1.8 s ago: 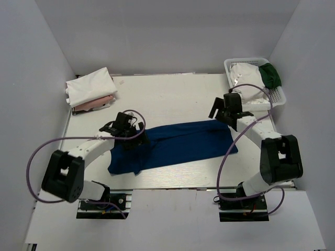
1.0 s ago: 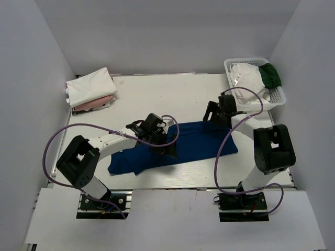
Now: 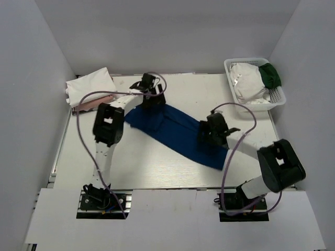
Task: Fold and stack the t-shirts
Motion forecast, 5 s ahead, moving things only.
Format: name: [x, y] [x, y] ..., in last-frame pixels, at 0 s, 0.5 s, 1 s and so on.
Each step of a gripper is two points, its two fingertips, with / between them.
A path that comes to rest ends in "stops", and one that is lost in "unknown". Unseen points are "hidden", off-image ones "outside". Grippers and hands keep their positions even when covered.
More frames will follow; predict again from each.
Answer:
blue t-shirt with cartoon print: [178, 135] [171, 125] [171, 124] [171, 124] [171, 124] [171, 122] [172, 110] [172, 104] stops
robot's left gripper: [151, 107]/[165, 103] [178, 89]/[188, 85] [172, 93]/[183, 90] [146, 131]/[159, 131] [148, 173]/[157, 171] [153, 168]/[153, 168] [159, 128]/[159, 128] [157, 105]/[157, 105] [151, 103]/[164, 99] [146, 127]/[159, 124] [155, 130]/[155, 130]
robot's right gripper: [197, 138]/[210, 141] [173, 169]/[186, 164] [176, 169]/[189, 162] [182, 174]/[195, 166] [183, 178]/[195, 171] [188, 171]/[188, 171] [186, 130]/[186, 130] [185, 105]/[185, 105] [178, 104]/[189, 104] [183, 127]/[195, 128] [187, 134]/[188, 134]

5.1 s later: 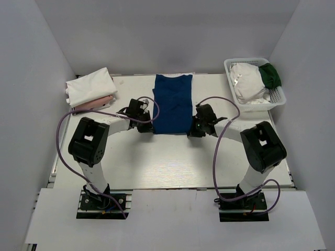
blue t-shirt with cartoon print: [173, 105] [170, 108] [166, 111] [166, 106] [164, 107] [164, 107] [164, 107] [161, 105] [143, 98] [119, 82] [107, 76]
robot's left gripper: [155, 131]/[155, 131] [157, 128]/[157, 128] [149, 99]/[149, 99] [145, 91]/[145, 91] [144, 94]/[151, 92] [141, 104]/[154, 102] [146, 108]/[158, 107] [152, 108]/[152, 108] [132, 88]/[132, 88] [109, 68]/[109, 68] [97, 63]/[97, 63]
robot's right gripper: [188, 135]/[188, 135] [190, 135]/[190, 135] [182, 98]/[182, 98] [181, 88]/[181, 88] [181, 91]/[183, 91] [180, 96]/[192, 100] [188, 106]/[201, 109] [195, 108]/[209, 111] [205, 110]/[220, 113] [207, 108]/[222, 111] [204, 107]/[219, 109]

